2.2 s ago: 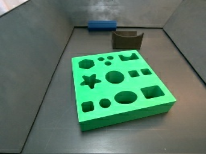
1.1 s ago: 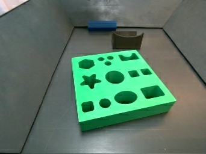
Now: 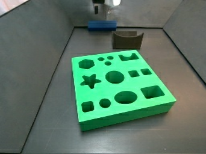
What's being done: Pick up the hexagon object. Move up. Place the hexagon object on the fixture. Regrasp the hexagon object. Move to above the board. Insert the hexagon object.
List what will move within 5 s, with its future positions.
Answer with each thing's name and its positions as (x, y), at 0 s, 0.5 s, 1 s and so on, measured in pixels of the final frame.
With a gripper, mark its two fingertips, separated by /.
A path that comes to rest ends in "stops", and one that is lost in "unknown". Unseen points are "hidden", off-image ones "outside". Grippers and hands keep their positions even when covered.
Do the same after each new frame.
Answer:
blue hexagonal prism: (102, 26) (102, 26) (102, 26) (102, 27) (103, 28) (103, 28) (104, 27) (105, 24) (105, 15) (104, 6) hidden
gripper: (108, 19)/(98, 14) (107, 26)/(97, 21) (99, 32)/(93, 26) (99, 35)/(93, 28) (99, 37)/(94, 30) (98, 35)/(95, 32) (98, 35)/(96, 32) (99, 30)/(96, 27) (99, 23)/(96, 20) (99, 11)/(96, 9) outside

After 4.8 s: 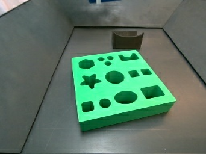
blue hexagonal prism: (104, 0) hidden hidden hidden (128, 0) (130, 3) (128, 6) (128, 8) (128, 18) (128, 25) (129, 31)
gripper: (99, 3)/(96, 1) outside outside outside (132, 0)/(122, 1) (138, 6)/(127, 7) (138, 6)/(128, 7) (138, 6)/(128, 6) (136, 17)/(126, 17) (134, 33)/(125, 33) (141, 34)/(120, 33)

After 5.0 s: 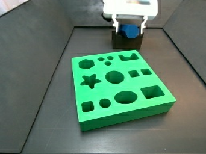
gripper: (141, 34)/(120, 33) (145, 18)/(121, 17) (152, 4)/(126, 2) outside outside outside outside outside outside outside (143, 13)/(121, 12)

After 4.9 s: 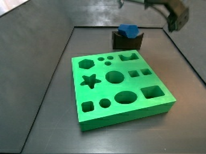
blue hexagonal prism: (129, 31) (129, 31) (134, 22) (139, 14) (145, 1) hidden hidden hidden (101, 2) (98, 3) (94, 5)
gripper: (144, 10)/(121, 9) (141, 25)/(120, 25) (134, 33)/(125, 33) (145, 17)/(135, 17) outside outside outside outside outside outside outside

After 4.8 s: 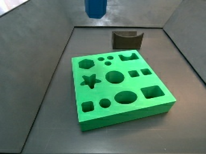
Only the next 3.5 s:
blue hexagonal prism: (96, 4) (92, 6) (89, 8) (89, 19) (87, 27) (86, 35) (85, 42) (85, 46)
gripper: outside outside outside (101, 9)/(84, 8) (96, 17)/(80, 15) (94, 28)/(79, 26) (92, 34)/(78, 32) (92, 43)/(79, 41)

